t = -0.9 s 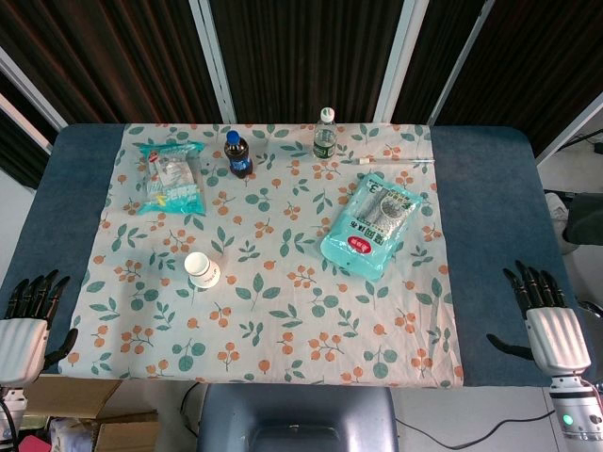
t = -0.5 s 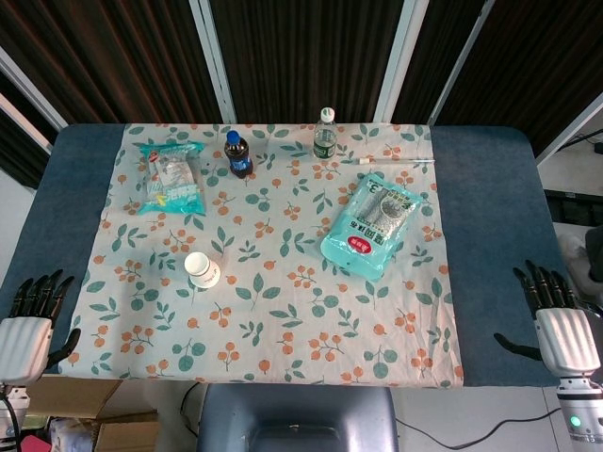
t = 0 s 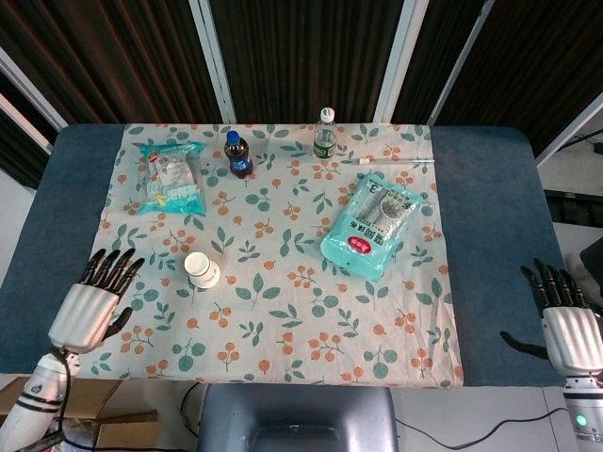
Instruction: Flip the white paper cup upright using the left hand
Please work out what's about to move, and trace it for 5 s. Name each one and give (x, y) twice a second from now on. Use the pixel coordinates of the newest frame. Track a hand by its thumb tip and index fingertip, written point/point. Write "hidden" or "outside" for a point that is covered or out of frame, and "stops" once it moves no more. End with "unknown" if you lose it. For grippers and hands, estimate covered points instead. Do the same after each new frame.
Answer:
white paper cup: (202, 270) (202, 270) (202, 270) (203, 270) (209, 271) (217, 269) (201, 268) (200, 268) (201, 262) stops
left robot hand: (130, 308)/(143, 259) (185, 289)/(211, 246) (204, 280)/(230, 241) (204, 280)/(220, 252) (206, 278)/(219, 256) (205, 277)/(217, 252) (192, 280)/(202, 251) (185, 280)/(201, 243) (192, 280)/(215, 244) (199, 280)/(225, 244) (201, 278)/(221, 248)

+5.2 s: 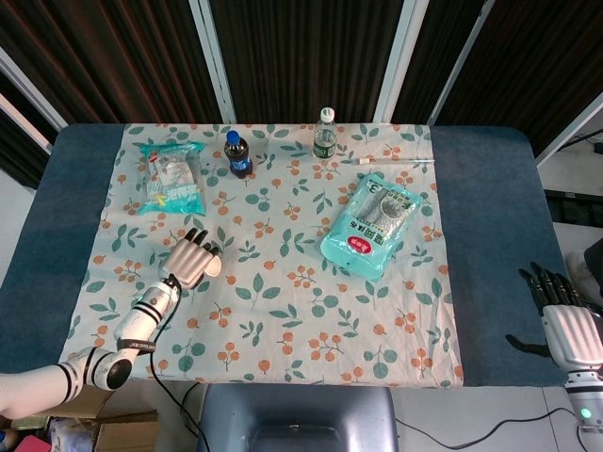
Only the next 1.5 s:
white paper cup: (202, 263) (208, 261) (197, 257) (191, 257)
left robot hand: (202, 277)/(219, 250) (210, 272)/(220, 245) (197, 270)/(200, 231) (188, 268)/(186, 222)

